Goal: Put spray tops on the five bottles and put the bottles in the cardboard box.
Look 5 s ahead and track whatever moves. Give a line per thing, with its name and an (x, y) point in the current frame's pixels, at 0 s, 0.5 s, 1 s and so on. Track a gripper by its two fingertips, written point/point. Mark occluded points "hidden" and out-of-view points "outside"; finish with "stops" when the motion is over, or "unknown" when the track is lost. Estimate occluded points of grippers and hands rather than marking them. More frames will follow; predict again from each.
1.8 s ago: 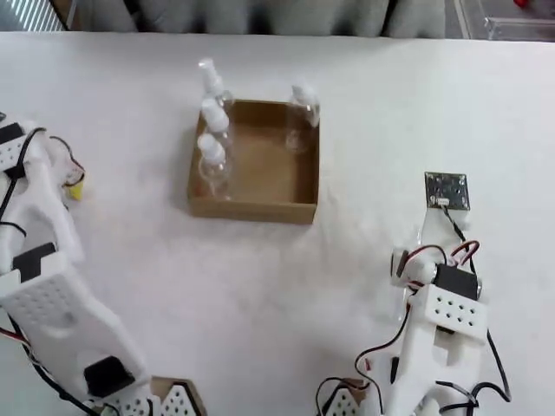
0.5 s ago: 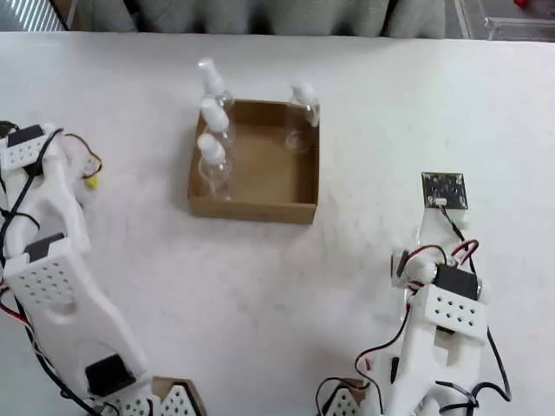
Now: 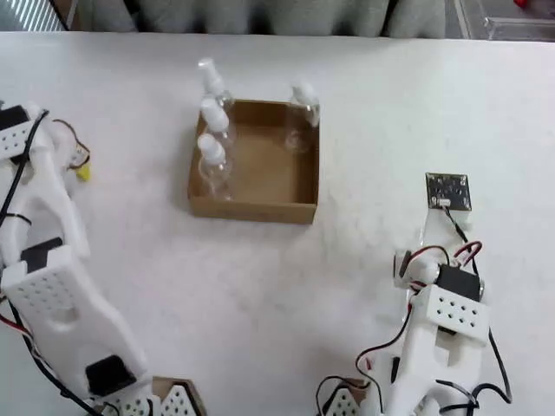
clear plastic bottle: (431, 253) (431, 253) (421, 225) (375, 192) (319, 192) (282, 208) (266, 218) (270, 215) stops
white spray top with tube: hidden hidden hidden (114, 137) (136, 112) (185, 80) (225, 62) (211, 71) (209, 79) (202, 74) (194, 68)
left gripper: (68, 185)/(87, 179) (52, 153)/(76, 146) (59, 139)/(92, 135) (87, 138)/(127, 137) (116, 100)/(161, 102) (164, 64)/(212, 71) (204, 43)/(254, 54) (187, 50)/(238, 62) (186, 59)/(236, 71) (177, 54)/(228, 64) (168, 49)/(220, 57)
right gripper: (411, 258)/(451, 263) (411, 258)/(451, 263) (399, 234)/(442, 234) (350, 197)/(397, 190) (294, 196)/(342, 178) (258, 214)/(304, 187) (243, 226)/(287, 195) (247, 224)/(292, 193) stops

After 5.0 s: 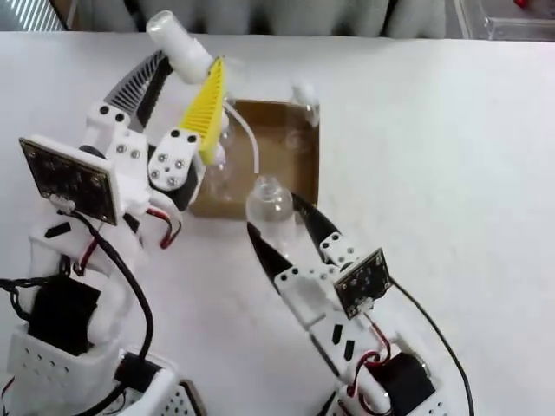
clear plastic bottle: (271, 213) (271, 213) (272, 214) (274, 216) (274, 216) (274, 216) (273, 216) (280, 208) (325, 173) (346, 144) (320, 138)
white spray top with tube: (194, 68) (214, 113) (237, 147) (254, 168) (259, 175) (268, 177) (271, 177) (278, 171) (334, 141) (376, 116) (347, 103)
left gripper: (168, 49)/(220, 57) (191, 95)/(238, 104) (218, 132)/(261, 144) (236, 150)/(280, 167) (239, 154)/(286, 171) (253, 157)/(297, 176) (257, 164)/(299, 187) (225, 168)/(265, 190) (121, 167)/(149, 171) (113, 190)/(118, 193) (127, 211)/(134, 212)
right gripper: (247, 221)/(292, 192) (247, 222)/(292, 193) (248, 224)/(292, 193) (251, 228)/(293, 196) (251, 228)/(293, 196) (254, 230)/(298, 198) (255, 231)/(300, 199) (262, 219)/(308, 190) (302, 174)/(354, 158) (328, 142)/(388, 130) (304, 130)/(358, 120)

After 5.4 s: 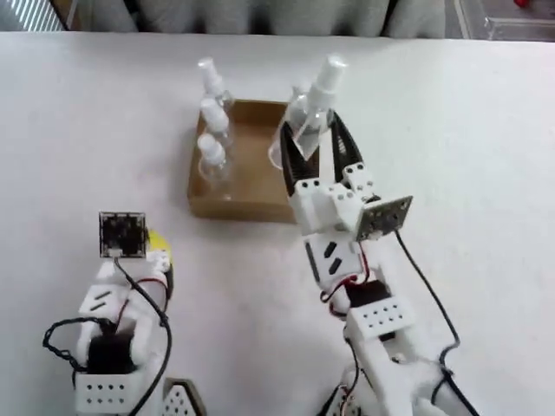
clear plastic bottle: (299, 133) (300, 140) (300, 147) (300, 149) (300, 149) (301, 153) (301, 153) (297, 152) (287, 147) (277, 150) (270, 188)
white spray top with tube: (323, 92) (315, 101) (306, 109) (304, 112) (304, 113) (304, 116) (303, 117) (299, 113) (293, 100) (284, 95) (276, 140)
left gripper: (139, 227)/(146, 228) (138, 227)/(145, 228) (138, 226)/(145, 227) (138, 226)/(145, 227) (138, 226)/(145, 227) (138, 226)/(145, 227) (137, 222)/(144, 223) (163, 219)/(169, 220) (229, 225)/(235, 228) (282, 231)/(286, 236) (277, 227)/(282, 231)
right gripper: (285, 120)/(333, 111) (283, 128)/(327, 119) (281, 136)/(321, 127) (281, 138)/(320, 130) (282, 139)/(320, 131) (282, 143)/(320, 134) (282, 143)/(321, 133) (278, 141)/(320, 130) (267, 135)/(312, 125) (257, 137)/(303, 122) (249, 184)/(295, 168)

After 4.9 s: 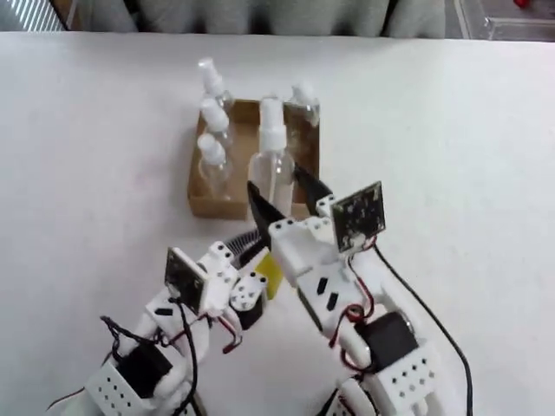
clear plastic bottle: (271, 185) (265, 199) (278, 175) (291, 150) (291, 150) (298, 153) stops
white spray top with tube: (273, 133) (285, 166) (296, 142) (306, 118) (302, 119) (303, 123) (302, 125) (308, 125) (308, 125) (302, 126) (302, 126)
left gripper: (275, 227)/(280, 231) (285, 225)/(290, 231) (218, 223)/(224, 226) (151, 221)/(158, 221) (145, 236)/(152, 237) stops
right gripper: (249, 180)/(295, 165) (249, 198)/(297, 182) (263, 170)/(308, 158) (276, 141)/(318, 135) (275, 140)/(314, 133) (282, 146)/(318, 138) (282, 147)/(318, 139) (287, 146)/(331, 136) (287, 146)/(330, 134) (285, 148)/(328, 134) (290, 152)/(336, 137)

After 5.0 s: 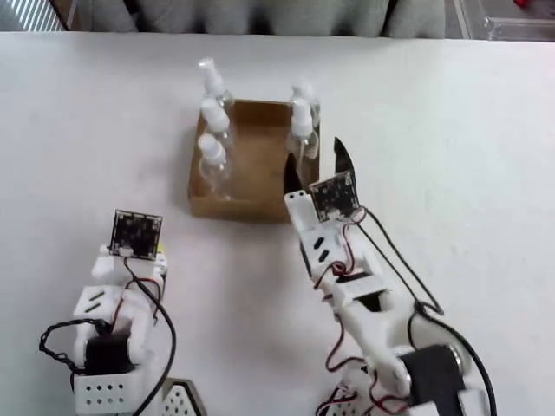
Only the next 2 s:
left gripper: (145, 237)/(152, 238) (145, 237)/(152, 238) (145, 237)/(152, 238) (144, 263)/(151, 264) (144, 278)/(151, 280)
right gripper: (290, 152)/(336, 137) (331, 166)/(377, 156) (353, 187)/(362, 187) (350, 234)/(360, 234) (349, 263)/(358, 262)

